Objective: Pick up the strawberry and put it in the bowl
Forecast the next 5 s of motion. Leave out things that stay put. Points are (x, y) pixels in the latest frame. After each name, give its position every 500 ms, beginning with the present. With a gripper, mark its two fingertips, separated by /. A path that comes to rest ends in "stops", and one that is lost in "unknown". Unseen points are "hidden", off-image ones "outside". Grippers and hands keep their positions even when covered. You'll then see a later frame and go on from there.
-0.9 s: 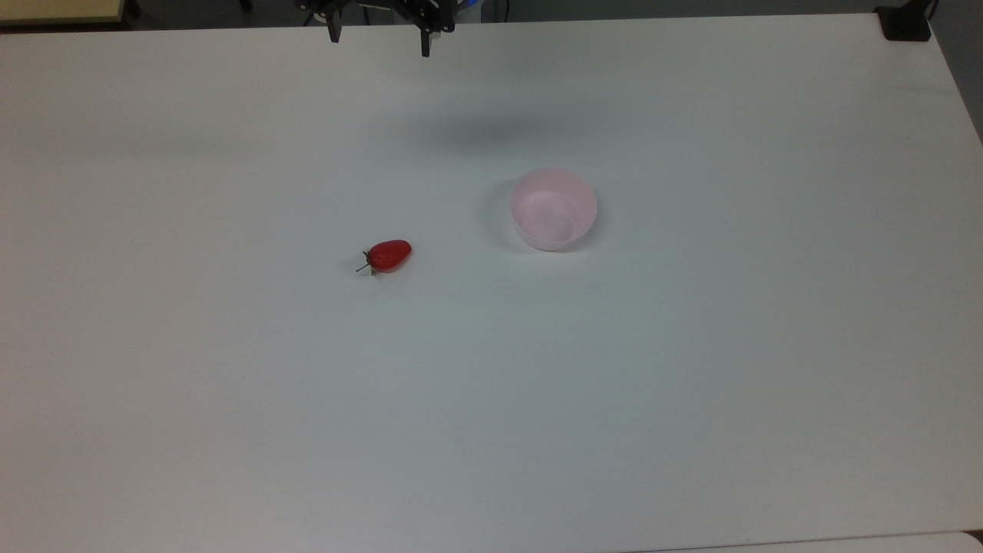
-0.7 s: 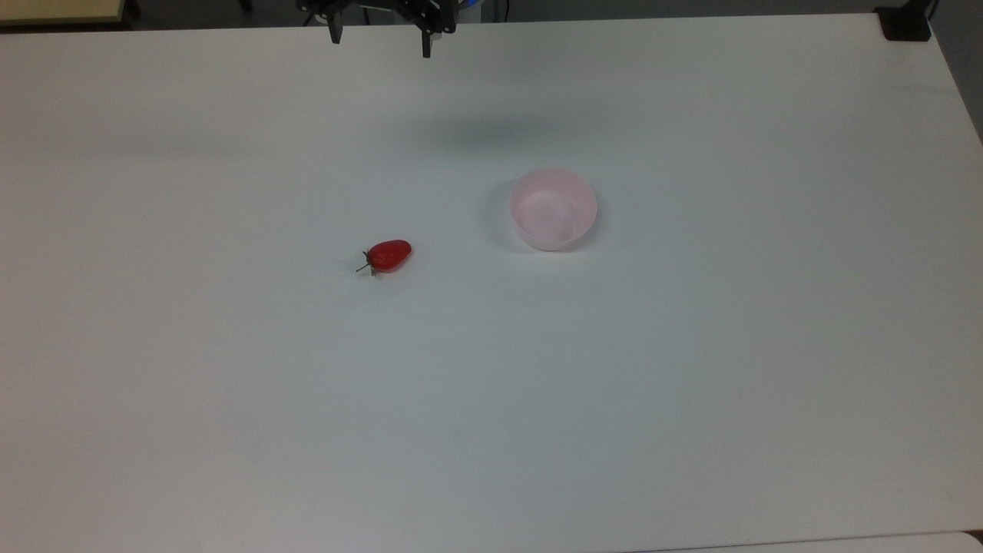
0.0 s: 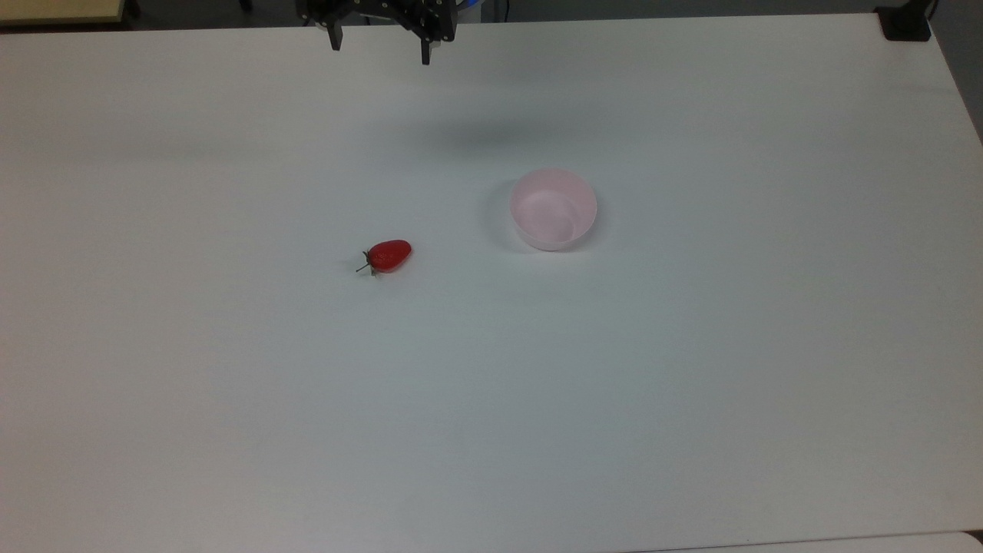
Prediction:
red strawberry: (387, 257) (387, 257) (387, 257) (387, 257) (394, 262) (455, 215) (547, 189) (540, 207) (534, 208) stops
gripper: (342, 46)/(423, 59) (314, 110)/(389, 132) (326, 201)/(383, 235) (351, 235)/(393, 271) (379, 262)/(400, 281) (433, 222)/(463, 232) (533, 196)/(563, 200) (532, 200)/(569, 206) (519, 194)/(586, 205) (434, 112)/(512, 119) (365, 67)/(448, 79)

